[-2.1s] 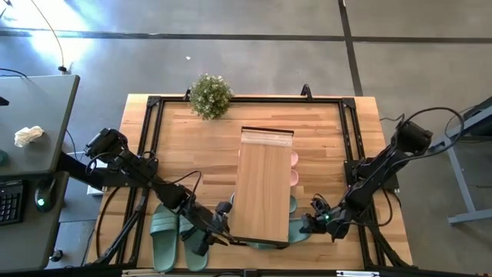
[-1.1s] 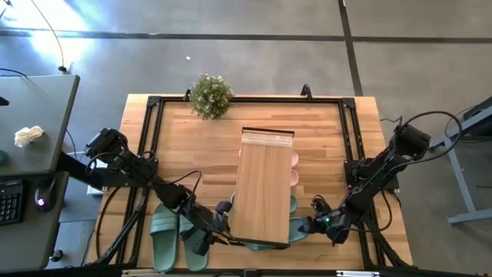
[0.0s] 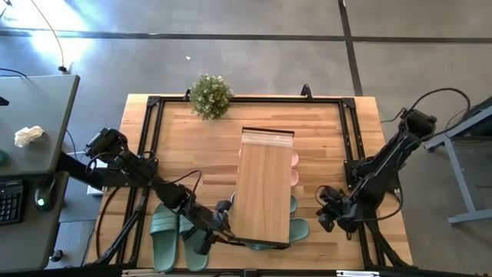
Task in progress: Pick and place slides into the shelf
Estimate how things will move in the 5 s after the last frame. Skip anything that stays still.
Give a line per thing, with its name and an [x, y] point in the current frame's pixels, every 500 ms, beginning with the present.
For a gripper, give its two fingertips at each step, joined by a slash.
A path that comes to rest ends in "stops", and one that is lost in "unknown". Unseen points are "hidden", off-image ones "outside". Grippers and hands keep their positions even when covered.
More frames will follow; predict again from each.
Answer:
green slide sandal: [276, 234] [273, 234] [270, 234] [267, 234] [267, 234] [267, 234] [267, 234] [264, 233] stops
robot's left gripper: [234, 235]/[230, 243] [234, 234]/[231, 243] [234, 234]/[231, 242] [234, 233]/[231, 242] [234, 231]/[231, 239] [231, 232]/[227, 240] [222, 225]/[219, 233] [223, 223]/[221, 231] [227, 224]/[225, 232] [230, 225]/[228, 233] [231, 221]/[229, 229]
robot's right gripper: [317, 214]/[317, 213] [308, 224]/[308, 224] [303, 228]/[303, 228] [299, 226]/[299, 226] [305, 224]/[305, 224] [315, 237]/[315, 237] [304, 239]/[304, 239] [297, 239]/[297, 239] stops

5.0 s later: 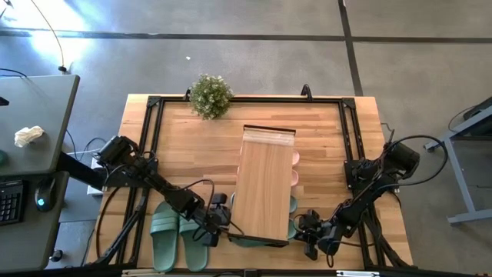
robot's left gripper: [231, 221]/[229, 229] [230, 215]/[230, 222] [229, 212]/[229, 219] [228, 216]/[227, 224] [229, 213]/[228, 221] [226, 209]/[226, 216] [224, 209]/[223, 217] [211, 200]/[211, 208] [190, 215]/[187, 223] [187, 225]/[182, 232] [188, 211]/[185, 218]
robot's right gripper: [294, 238]/[294, 238] [296, 240]/[296, 240] [299, 239]/[299, 239] [299, 241]/[299, 241] [296, 236]/[296, 236] [296, 233]/[296, 233] [299, 235]/[299, 235] [305, 233]/[305, 233] [316, 212]/[316, 212] [315, 203]/[315, 203] [315, 206]/[315, 206]

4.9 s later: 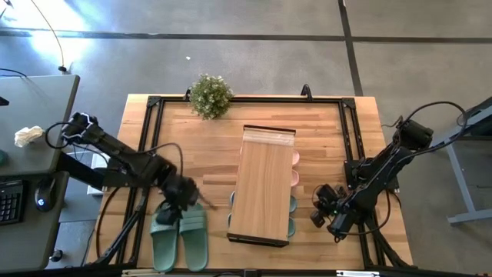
green slide sandal: [194, 235] [194, 235] [194, 235] [193, 237] [193, 238] [191, 239] [188, 239] [189, 237] [212, 210] [246, 148] [260, 159]
robot's left gripper: [185, 212]/[182, 219] [188, 207]/[185, 212] [188, 209]/[187, 214] [191, 213]/[189, 217] [191, 218]/[189, 222] [190, 220]/[190, 220] [188, 221]/[188, 222] [176, 221]/[176, 221] [190, 200]/[190, 200] [223, 150]/[223, 150] [246, 157]/[246, 157]

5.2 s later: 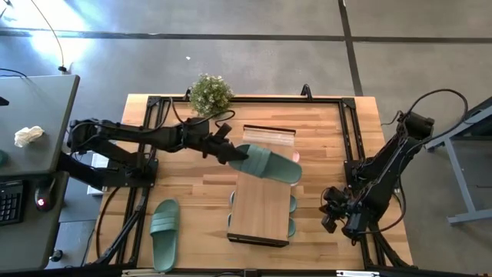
robot's left gripper: [249, 158]/[249, 158] [249, 158]/[249, 158] [247, 158]/[248, 158] [244, 160]/[246, 162] [241, 161]/[244, 166] [238, 157]/[241, 163] [223, 149]/[222, 161] [223, 157]/[220, 168] [228, 160]/[224, 171] [232, 157]/[229, 169] [231, 158]/[228, 169]
robot's right gripper: [320, 209]/[320, 209] [319, 187]/[319, 187] [321, 171]/[321, 171] [321, 172]/[321, 172] [321, 173]/[321, 173] [322, 174]/[322, 174] [321, 171]/[321, 171] stops

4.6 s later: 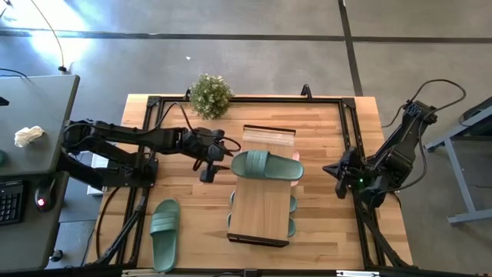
green slide sandal: [165, 235] [165, 235] [165, 235] [165, 235] [165, 235] [164, 235] [164, 235] [166, 236] [172, 241] [186, 237] [212, 217]
robot's left gripper: [233, 157]/[230, 169] [229, 159]/[226, 171] [182, 191]/[179, 199] [163, 201]/[160, 207] [164, 209]/[160, 214] [167, 214]/[163, 221] [164, 220]/[161, 226] [163, 225]/[162, 227] [165, 229]/[165, 229] [178, 223]/[177, 223] [210, 184]/[209, 184]

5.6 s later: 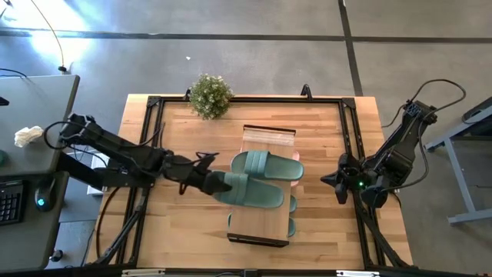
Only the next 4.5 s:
robot's left gripper: [232, 189]/[232, 189] [236, 193]/[236, 193] [238, 195]/[238, 195] [236, 192]/[240, 195] [234, 195]/[239, 198] [232, 194]/[236, 200] [220, 186]/[224, 194] [205, 175]/[204, 189] [194, 171]/[194, 185] [203, 183]/[199, 196]
robot's right gripper: [321, 179]/[321, 179] [321, 179]/[321, 179] [321, 179]/[321, 179] [321, 179]/[321, 179] [322, 180]/[322, 180] [322, 179]/[322, 179] [322, 181]/[322, 181] [323, 180]/[323, 180] [319, 184]/[319, 184] [309, 195]/[309, 195]

